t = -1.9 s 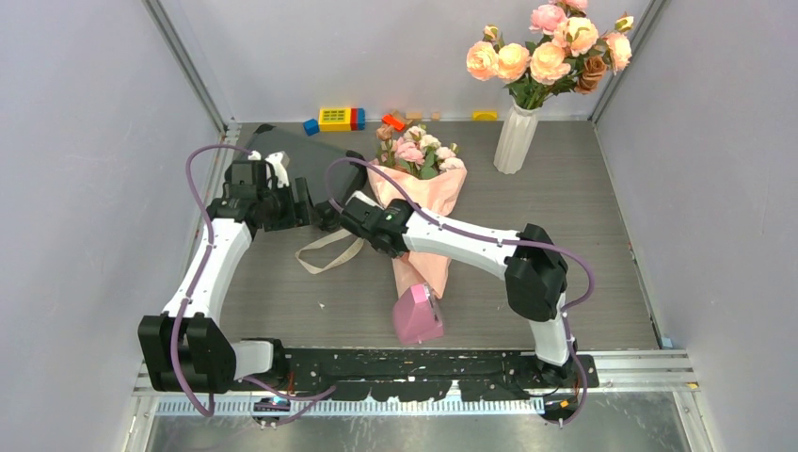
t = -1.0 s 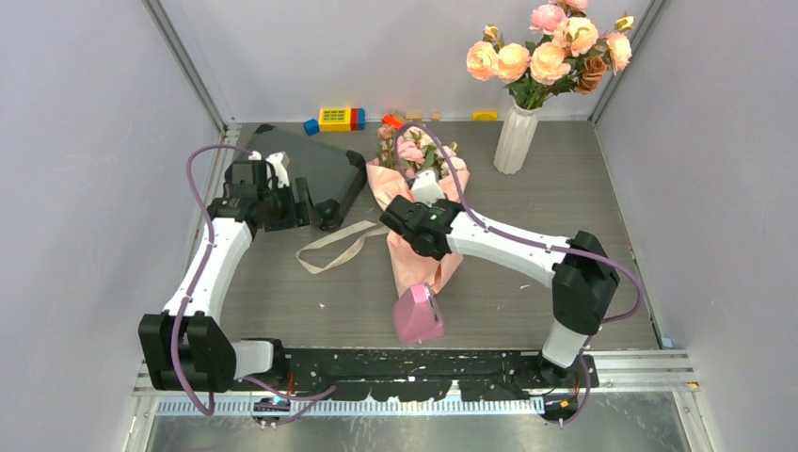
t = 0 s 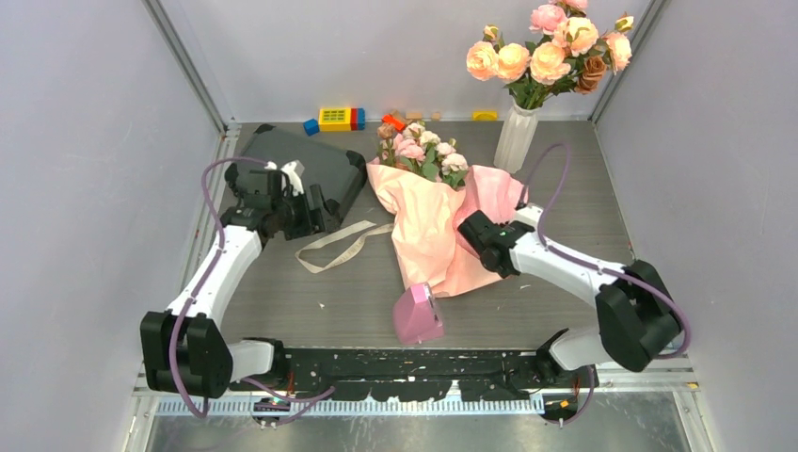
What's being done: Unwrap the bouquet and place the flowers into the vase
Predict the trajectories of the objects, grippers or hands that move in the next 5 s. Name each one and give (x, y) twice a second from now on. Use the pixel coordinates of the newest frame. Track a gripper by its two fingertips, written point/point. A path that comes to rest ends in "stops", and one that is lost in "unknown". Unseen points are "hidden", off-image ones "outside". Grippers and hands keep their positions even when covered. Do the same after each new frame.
robot's left gripper: (316, 231)/(339, 225) (354, 229)/(373, 220) (371, 237)/(387, 228) (382, 238)/(398, 230) (396, 236)/(402, 234) (397, 238)/(398, 238) (396, 238)/(396, 238) (394, 237)/(394, 237) (390, 237)/(393, 236) (384, 209)/(406, 210) (427, 225)/(450, 236)
robot's right gripper: (510, 256)/(518, 260) (519, 221)/(544, 238) (445, 200)/(471, 204) (423, 213)/(445, 214) (428, 222)/(449, 222) (445, 226)/(466, 227) (472, 229)/(490, 232) (503, 234)/(521, 240) (534, 235)/(550, 245) (531, 216)/(550, 230) (522, 220)/(541, 233)

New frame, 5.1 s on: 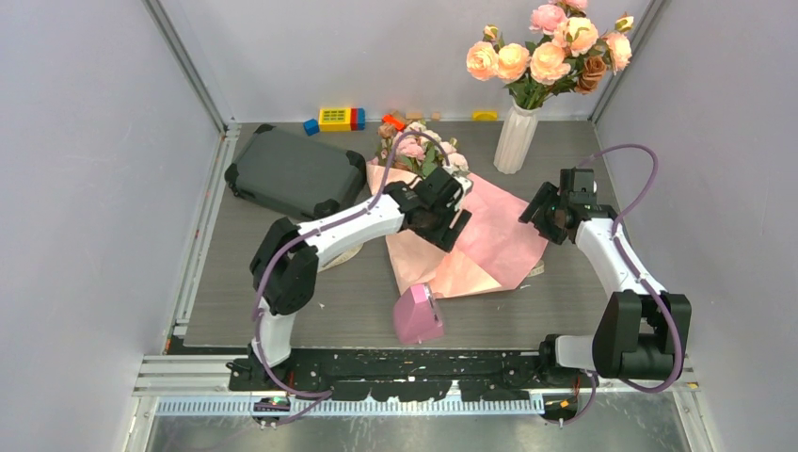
robot's left gripper: (429, 234)/(452, 248) (435, 246)/(452, 262) (438, 252)/(439, 253) (421, 249)/(422, 249) (398, 244)/(399, 244) (376, 248)/(383, 248) (375, 234)/(399, 229) (407, 205)/(432, 205) (436, 211)/(467, 227) (435, 217)/(461, 238) (434, 212)/(445, 222)
robot's right gripper: (522, 220)/(541, 233) (521, 219)/(540, 232) (516, 220)/(534, 233) (525, 232)/(548, 248) (528, 250)/(547, 269) (518, 251)/(531, 268) (521, 253)/(526, 260) stops

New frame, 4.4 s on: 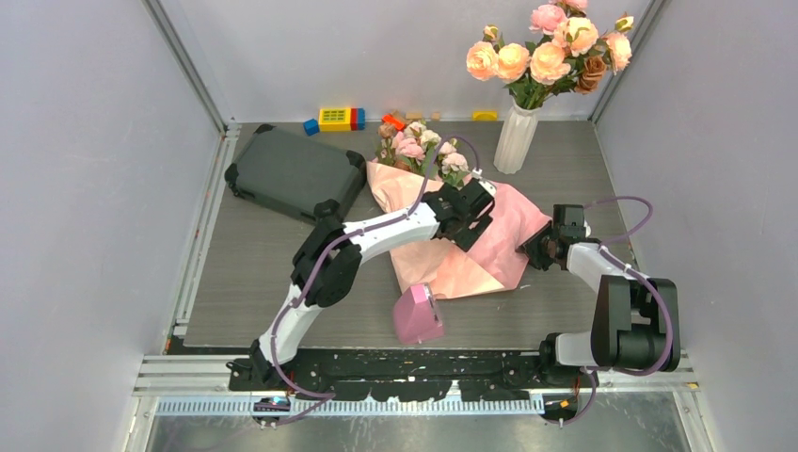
pale pink flower stem: (444, 207) (444, 207) (445, 206) (446, 206) (451, 205) (461, 205) (468, 205) stops
rust brown flower stem: (398, 191) (398, 193) (398, 195) (398, 197) (401, 199) (411, 196) (418, 195) stops
pink and cream flower bunch: (420, 192) (421, 192) (421, 192) (422, 192) (427, 191) (437, 191) (444, 192) stops
robot's left gripper: (435, 217)/(462, 239) (433, 212)/(446, 225) (430, 218)/(430, 218) (368, 215)/(369, 215) (340, 238)/(341, 238) (332, 247)/(333, 247) (322, 247)/(343, 248) (351, 214)/(384, 216) (374, 231)/(402, 232) stops
robot's right gripper: (519, 250)/(524, 257) (519, 250)/(524, 256) (523, 254)/(523, 254) (529, 254)/(529, 254) (534, 253)/(534, 253) (547, 261)/(547, 261) (545, 255)/(552, 265) (551, 225)/(569, 243) (499, 223)/(516, 238) (476, 232)/(490, 245) (466, 237)/(466, 237)

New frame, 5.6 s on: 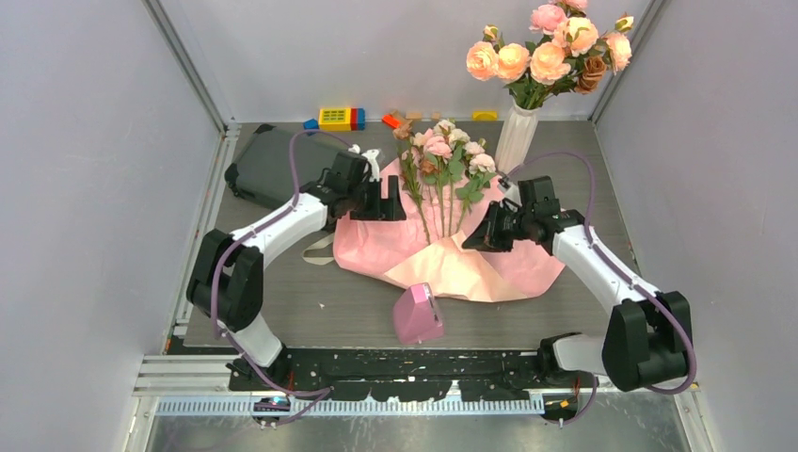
pink wrapping paper: (451, 236) (453, 236) (455, 236) (456, 237) (457, 239) (464, 245) (472, 252) stops
robot's left gripper: (378, 216)/(405, 216) (369, 212)/(397, 213) (353, 207)/(384, 213) (347, 214)/(377, 221) (344, 212)/(375, 219) (343, 211)/(374, 219) (344, 213)/(375, 220) (343, 212)/(374, 220) (339, 208)/(370, 215) (335, 204)/(368, 212) (333, 202)/(366, 211)
robot's right gripper: (464, 246)/(464, 246) (458, 287)/(458, 287) (466, 301)/(466, 301) (466, 286)/(481, 292) (465, 239)/(483, 245) (455, 298)/(467, 303) (458, 330)/(469, 333) (457, 310)/(474, 316) (475, 246)/(494, 254) (484, 201)/(500, 209) (471, 193)/(489, 200)

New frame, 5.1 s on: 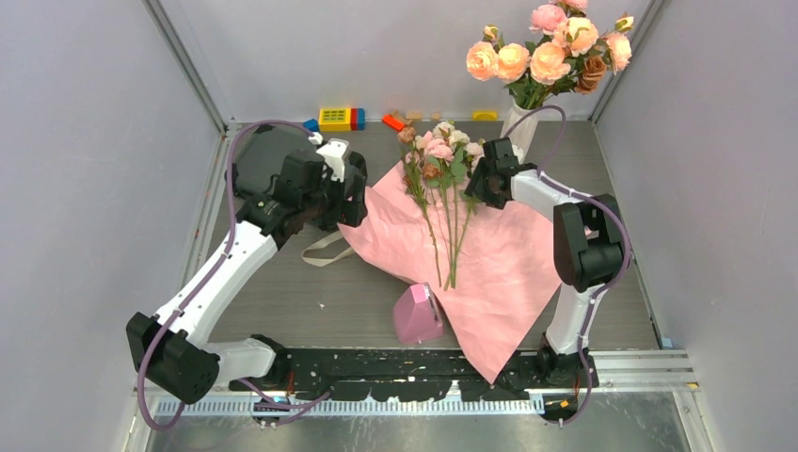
pale pink flower stem: (470, 206) (471, 206) (471, 206) (472, 206) (474, 204) (475, 202) (477, 191) (481, 129) (485, 67) (504, 32) (522, 21)
robot's left gripper: (333, 202)/(366, 211) (332, 202)/(365, 210) (332, 202)/(365, 210) (333, 202)/(366, 211) (333, 202)/(366, 211) (333, 202)/(366, 211) (333, 202)/(366, 211) (330, 201)/(364, 210) (322, 197)/(357, 205) (316, 195)/(351, 203) (313, 195)/(349, 202)
robot's right gripper: (470, 195)/(487, 203) (469, 196)/(485, 202) (465, 199)/(479, 204) (468, 201)/(479, 204) (474, 203)/(474, 203) (481, 198)/(482, 198) (480, 188)/(480, 188) (480, 165)/(481, 165) (496, 90)/(496, 90) (524, 18)/(524, 18) outside

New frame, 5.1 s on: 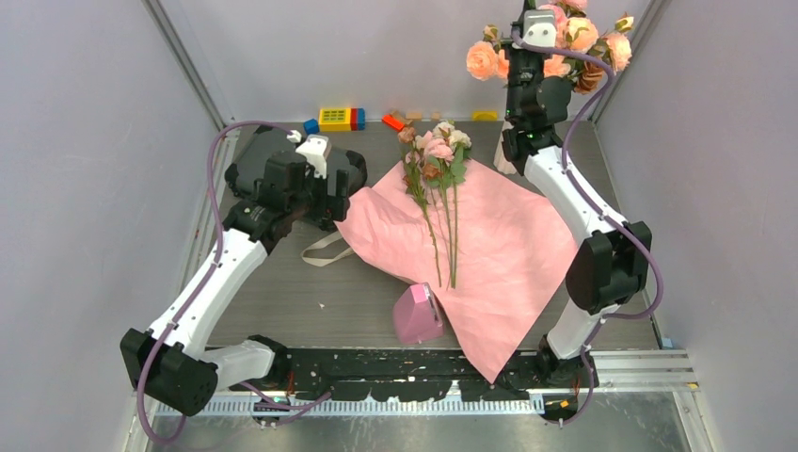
pale pink flower stem: (527, 17) (530, 19) (534, 23) (539, 29) (542, 40) (541, 51) (538, 57) (536, 63) (533, 67) (529, 69) (526, 70)
robot's right gripper: outside (528, 3)/(528, 3) (538, 2)/(538, 2) (542, 12)/(542, 12) (544, 27)/(545, 27) (540, 47)/(540, 47) (537, 65)/(538, 65) (535, 72)/(536, 72) (534, 75)/(535, 75) (530, 75)/(539, 76) (519, 76)/(543, 79)

